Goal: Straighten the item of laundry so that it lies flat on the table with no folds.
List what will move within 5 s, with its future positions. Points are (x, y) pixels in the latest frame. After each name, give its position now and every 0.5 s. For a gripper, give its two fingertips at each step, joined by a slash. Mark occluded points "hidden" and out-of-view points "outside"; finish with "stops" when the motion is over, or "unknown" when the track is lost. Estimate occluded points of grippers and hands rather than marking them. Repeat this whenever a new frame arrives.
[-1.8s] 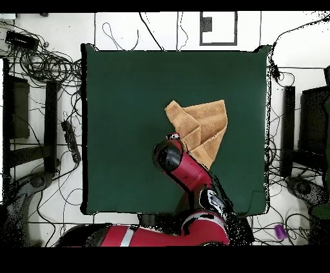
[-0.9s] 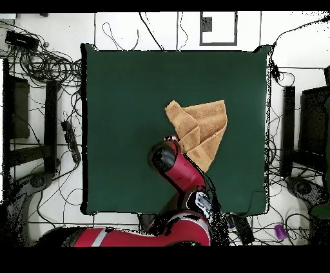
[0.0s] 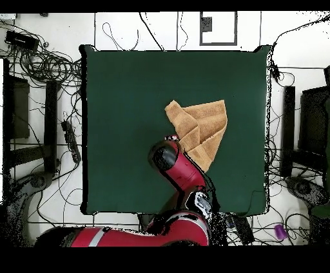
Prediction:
tan towel: (197, 133) (197, 133) (197, 133) (197, 133) (196, 133) (191, 129) (188, 126) (187, 123) (184, 121) (179, 120) (174, 120)
gripper: (177, 145)/(177, 145) (177, 144)/(177, 144) (177, 144)/(177, 144) (177, 144)/(177, 144) (177, 144)/(177, 144) (170, 139)/(170, 139) (158, 131)/(158, 131) (156, 129)/(156, 129) (147, 124)/(147, 124) (139, 124)/(139, 124) (131, 132)/(131, 132)

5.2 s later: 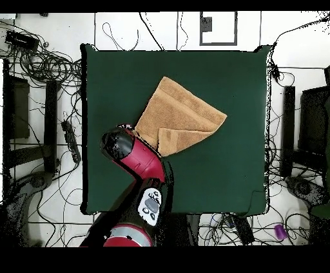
gripper: (130, 135)/(130, 135) (129, 137)/(129, 137) (125, 133)/(126, 143) (123, 135)/(125, 145) (141, 140)/(144, 150) (174, 146)/(176, 155) (188, 148)/(190, 158) (193, 149)/(194, 158) (189, 149)/(191, 159) (187, 148)/(189, 158) (187, 152)/(189, 162)

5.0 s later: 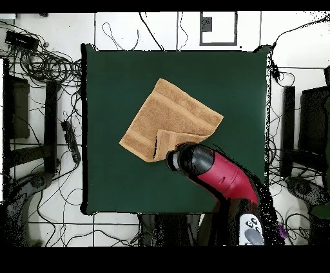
gripper: (188, 151)/(190, 162) (190, 146)/(192, 157) (187, 141)/(189, 151) (182, 138)/(184, 148) (178, 131)/(179, 141) (178, 126)/(179, 136) (178, 121)/(178, 131) (178, 120)/(178, 130) (177, 117)/(178, 127) (173, 116)/(174, 126) (173, 117)/(173, 127)

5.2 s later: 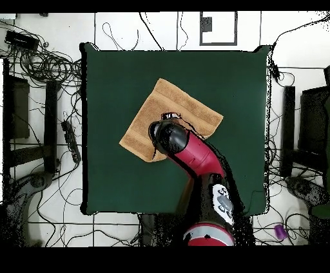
gripper: (173, 118)/(173, 128) (171, 124)/(172, 135) (171, 129)/(172, 139) (173, 129)/(173, 138) (178, 128)/(178, 138) (178, 132)/(178, 141) (177, 131)/(177, 141) (176, 131)/(176, 141) (176, 131)/(176, 140) (176, 133)/(176, 139) (176, 136)/(176, 136)

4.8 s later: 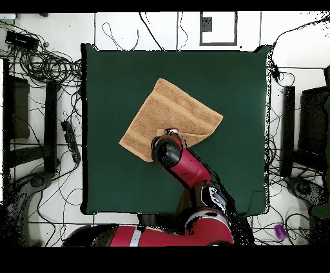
gripper: (176, 136)/(176, 136) (176, 136)/(176, 136) (176, 137)/(176, 137) (174, 137)/(174, 137) (173, 136)/(173, 136) (177, 137)/(177, 137) (174, 133)/(174, 140) (170, 131)/(171, 141) (170, 130)/(171, 140) (168, 127)/(169, 137) (168, 127)/(169, 136)

